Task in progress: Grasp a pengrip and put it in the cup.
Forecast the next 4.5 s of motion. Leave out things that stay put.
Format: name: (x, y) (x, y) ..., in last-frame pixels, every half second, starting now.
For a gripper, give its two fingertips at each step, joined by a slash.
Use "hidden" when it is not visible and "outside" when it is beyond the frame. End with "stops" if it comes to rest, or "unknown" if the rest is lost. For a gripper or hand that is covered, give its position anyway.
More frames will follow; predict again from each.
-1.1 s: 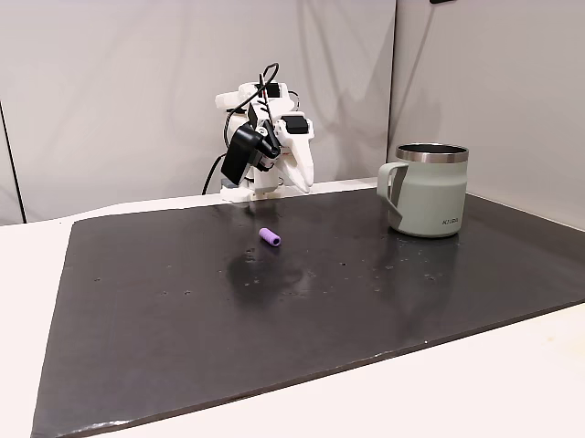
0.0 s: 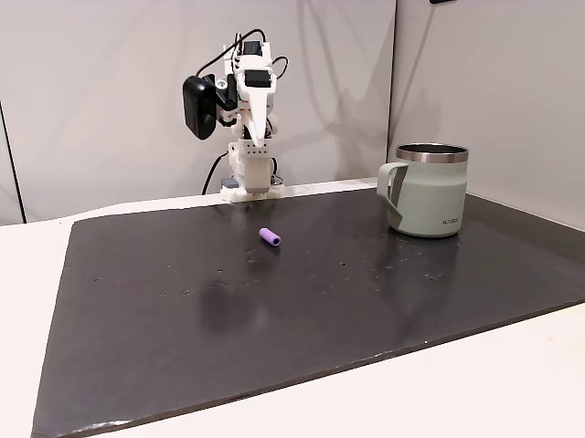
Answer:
purple pen grip: (270, 237) (270, 237) (270, 237) (270, 237) (270, 237) (273, 235) (276, 232) (311, 166) (374, 140) (418, 119)
white robot gripper: (259, 146)/(258, 145) (224, 132)/(229, 136) (245, 147)/(255, 145) (238, 192)/(274, 180) (241, 239)/(278, 220) (255, 238)/(278, 224) (269, 237)/(279, 229) (308, 172)/(309, 166) (378, 142)/(370, 139) (423, 121)/(413, 119)

